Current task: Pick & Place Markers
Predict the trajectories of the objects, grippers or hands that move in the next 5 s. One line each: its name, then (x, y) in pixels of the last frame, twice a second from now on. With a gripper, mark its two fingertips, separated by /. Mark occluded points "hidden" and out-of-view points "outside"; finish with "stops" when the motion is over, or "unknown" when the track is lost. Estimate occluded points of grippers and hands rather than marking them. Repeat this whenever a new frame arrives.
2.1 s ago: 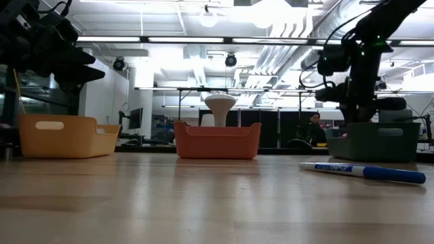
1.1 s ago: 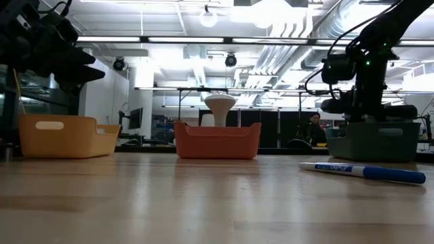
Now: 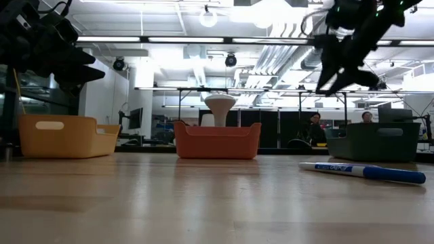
blue Expo marker: (362, 172) (362, 172) (362, 172) (362, 172) (362, 172) (358, 172) (341, 174) (317, 175) (305, 176) (312, 176) (327, 175)
purple marker: (347, 167) (347, 167) (347, 167) (347, 167) (347, 167) (346, 167) (342, 168) (344, 168) (353, 167) (357, 167) (357, 167)
robot's right gripper: (316, 89)/(323, 95) (318, 43)/(320, 56) (370, 13)/(368, 35) (361, 107)/(370, 122) (325, 142)/(335, 151) (324, 148)/(334, 156) (318, 156)/(328, 163) (321, 152)/(330, 158) (330, 150)/(338, 154) (346, 156)/(352, 158) (342, 176)/(346, 175)

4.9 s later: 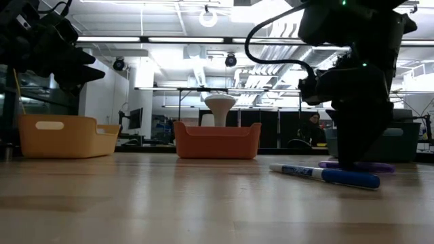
blue Expo marker: (325, 175) (337, 174) (351, 173) (361, 172) (371, 170) (380, 169) (385, 168) (390, 166) (394, 165) (396, 164) (397, 163)
purple marker: (357, 167) (357, 167) (357, 167) (357, 155) (359, 125) (361, 102) (362, 108) (364, 120) hidden hidden hidden
robot's right gripper: (341, 171)/(346, 171) (347, 183)/(351, 180) (352, 184)/(352, 183) (349, 175)/(350, 175) (349, 131)/(350, 131) (352, 103)/(354, 103) (355, 108)/(357, 108) (357, 123)/(359, 123) (360, 144)/(363, 144) (351, 144)/(362, 145) (334, 119)/(343, 122)

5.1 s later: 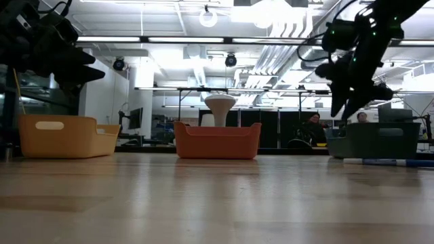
robot's right gripper: (332, 116)/(340, 119) (349, 113)/(354, 117) (380, 126)/(382, 127) (394, 151)/(395, 146) (388, 156)/(391, 149) (380, 158)/(382, 152) (380, 160)/(381, 154) (377, 160)/(378, 155) (382, 167)/(383, 164) (379, 162)/(379, 160) (384, 163)/(384, 162)

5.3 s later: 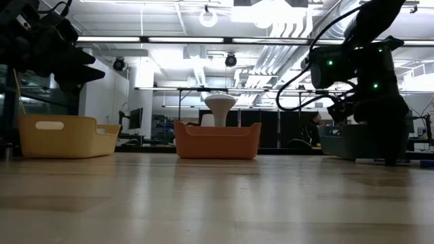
blue Expo marker: (410, 162) (404, 163) (403, 163) (403, 163) (403, 163) (403, 163) (395, 152) (386, 138) (342, 107) (267, 77) (225, 88)
robot's right gripper: (390, 164)/(390, 163) (372, 139)/(372, 139) (377, 137)/(378, 137) (379, 147)/(379, 145) (397, 172)/(398, 170) (394, 169)/(395, 168) (398, 166)/(398, 166) (385, 143)/(385, 143) (331, 105)/(332, 105) (266, 74)/(266, 74) (221, 83)/(221, 83)

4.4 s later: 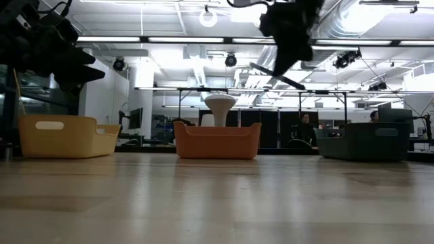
blue Expo marker: (277, 76) (227, 81) (219, 117) (220, 119) (221, 122) hidden hidden hidden hidden hidden hidden
robot's right gripper: (275, 75)/(276, 76) (227, 79)/(227, 79) (219, 114)/(219, 114) (220, 123)/(220, 123) (222, 124)/(222, 125) (221, 123)/(221, 124) (228, 72)/(228, 73) (236, 34)/(236, 34) (268, 53)/(268, 53) (309, 44)/(309, 44) (329, 45)/(329, 45)

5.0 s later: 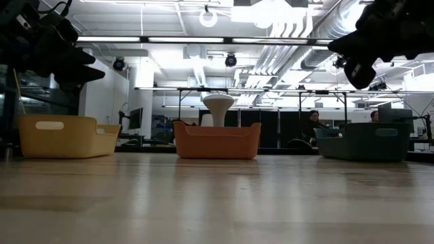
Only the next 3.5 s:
robot's right gripper: (329, 45)/(329, 45) (337, 52)/(337, 52) (337, 54)/(337, 54) (334, 44)/(334, 44) (335, 56)/(335, 56) (345, 80)/(345, 80) stops

